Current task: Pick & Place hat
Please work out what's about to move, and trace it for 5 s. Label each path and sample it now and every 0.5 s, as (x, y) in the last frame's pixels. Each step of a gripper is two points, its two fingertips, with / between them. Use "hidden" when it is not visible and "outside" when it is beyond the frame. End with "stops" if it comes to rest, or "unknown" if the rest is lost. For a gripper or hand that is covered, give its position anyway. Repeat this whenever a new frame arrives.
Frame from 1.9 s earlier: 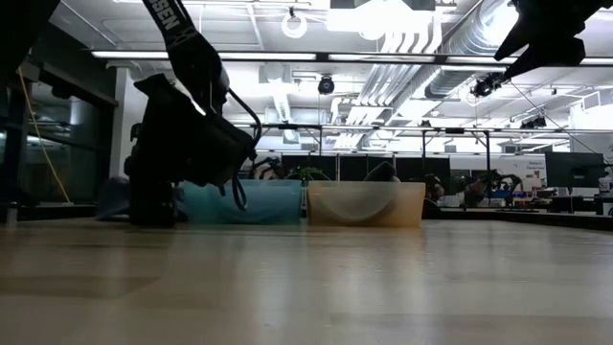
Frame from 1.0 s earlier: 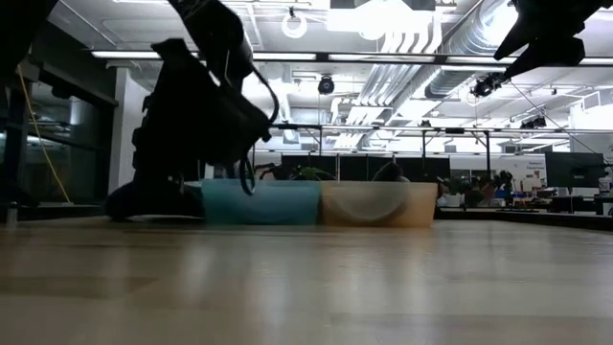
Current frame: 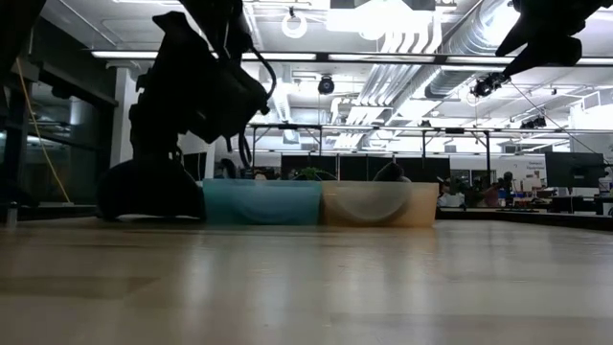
dark baseball cap: (151, 190) (153, 186) (160, 179) (167, 173) (177, 161) (210, 131) (239, 73) (247, 22) (267, 2) (272, 6) (264, 12)
robot's left gripper: (140, 164)/(140, 164) (145, 157)/(145, 157) (154, 141)/(154, 141) (164, 133)/(165, 133) (163, 118)/(163, 118) (189, 84)/(189, 84) (212, 26)/(212, 26) outside outside outside outside
robot's right gripper: (497, 57)/(503, 75) (497, 57)/(503, 75) (497, 58)/(503, 75) (496, 58)/(503, 75) (496, 58)/(503, 75) (496, 59)/(503, 76) (496, 59)/(503, 76) (496, 60)/(503, 76) (497, 60)/(502, 75) (499, 60)/(501, 74) (488, 46)/(489, 62)

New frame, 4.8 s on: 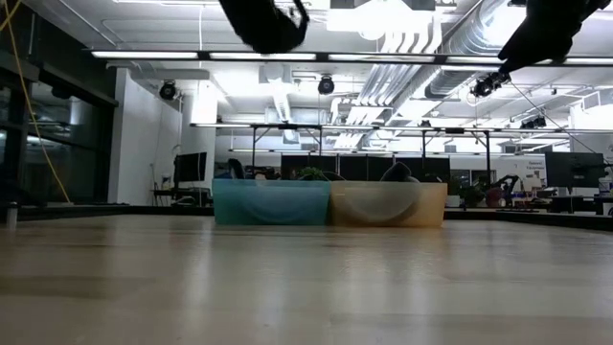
dark baseball cap: (262, 8) (266, 19) (268, 30) (270, 36) (271, 42) (276, 47) (275, 46) (276, 44) (281, 32) (287, 51) (299, 66)
robot's left gripper: outside outside outside outside outside outside outside outside (247, 1)/(247, 0) (244, 18)/(262, 0) (218, 5)/outside
robot's right gripper: (499, 60)/(500, 73) outside/(456, 8) outside outside/(331, 16) (303, 5)/(301, 39) (305, 22)/(304, 53) (298, 20)/(297, 52) (282, 12)/(281, 41) (280, 24)/(280, 26) (285, 41)/(285, 42) (329, 78)/(329, 79)

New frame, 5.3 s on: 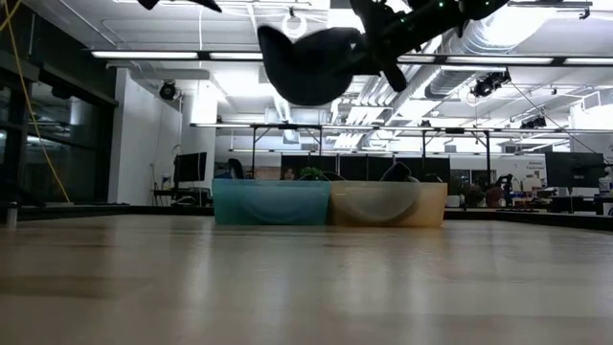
dark baseball cap: (311, 65) (306, 55) (307, 61) (307, 65) (307, 58) (307, 52) (311, 54) (308, 60) (297, 81) (295, 105) (284, 120)
robot's left gripper: (223, 8)/outside (233, 27)/(259, 3) (258, 35)/(283, 13) (254, 36)/(278, 26) (258, 56)/(283, 53) (280, 65)/(299, 56) (292, 68)/(293, 67) (290, 70)/(290, 69) (268, 93)/(268, 93) (284, 112)/(285, 111) (266, 125)/(267, 124)
robot's right gripper: (335, 68)/(335, 69) (332, 61)/(333, 61) (331, 58)/(331, 58) (338, 73)/(339, 73) (337, 69)/(337, 69) (334, 61)/(334, 61) (335, 63)/(335, 64) (337, 66)/(340, 75) (368, 73)/(376, 91) (402, 54)/(409, 71) (415, 54)/(422, 70)

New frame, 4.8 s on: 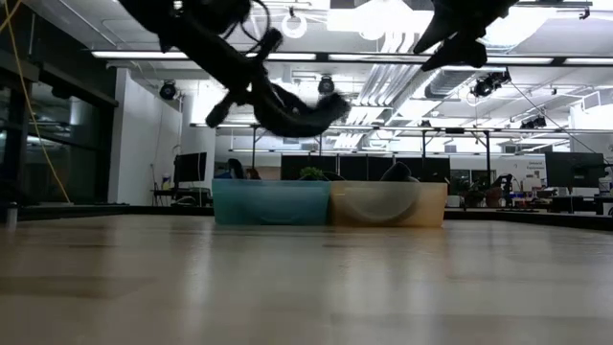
dark baseball cap: (298, 108) (262, 137) (262, 155) (264, 163) (269, 168) (274, 175) (277, 179) stops
robot's left gripper: (287, 116)/(287, 115) (253, 130)/(253, 130) (249, 146)/(250, 146) (253, 159)/(253, 158) (255, 167)/(255, 166) (257, 183)/(257, 183) (255, 184)/(258, 183) (251, 187)/(271, 175) (244, 175)/(267, 162) (217, 160)/(239, 152) (252, 130)/(252, 130)
robot's right gripper: (414, 53)/(421, 69) (415, 55)/(422, 71) (414, 56)/(423, 71) (415, 58)/(424, 72) (416, 59)/(425, 73) (419, 63)/(428, 76) (420, 64)/(429, 77) stops

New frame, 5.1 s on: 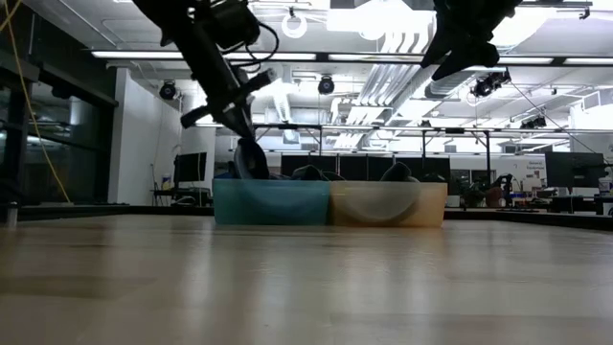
dark baseball cap: (279, 180) (275, 186) stops
robot's left gripper: (255, 138)/(255, 138) (244, 172)/(244, 172) (251, 199)/(251, 199) (253, 202)/(253, 202) (277, 153)/(277, 153) (288, 97)/(288, 97) (267, 54)/(267, 54) (212, 70)/(212, 70) (185, 83)/(185, 83) (182, 90)/(182, 90) (168, 92)/(168, 92)
robot's right gripper: (422, 67)/(432, 79) (423, 69)/(433, 80) (427, 72)/(437, 83) (429, 74)/(440, 85) (430, 74)/(440, 85) (437, 63)/(443, 75) (463, 35)/(462, 57) (470, 31)/(466, 58) (488, 15)/(476, 43) (475, 39)/(462, 65) (472, 75)/(463, 98)

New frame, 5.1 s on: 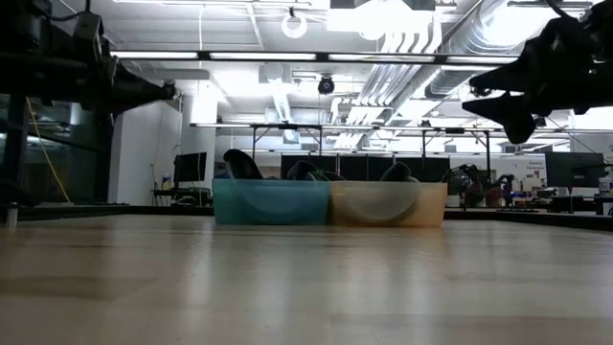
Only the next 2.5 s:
robot's right gripper: (471, 81)/(463, 103) (471, 99)/(464, 109) stops

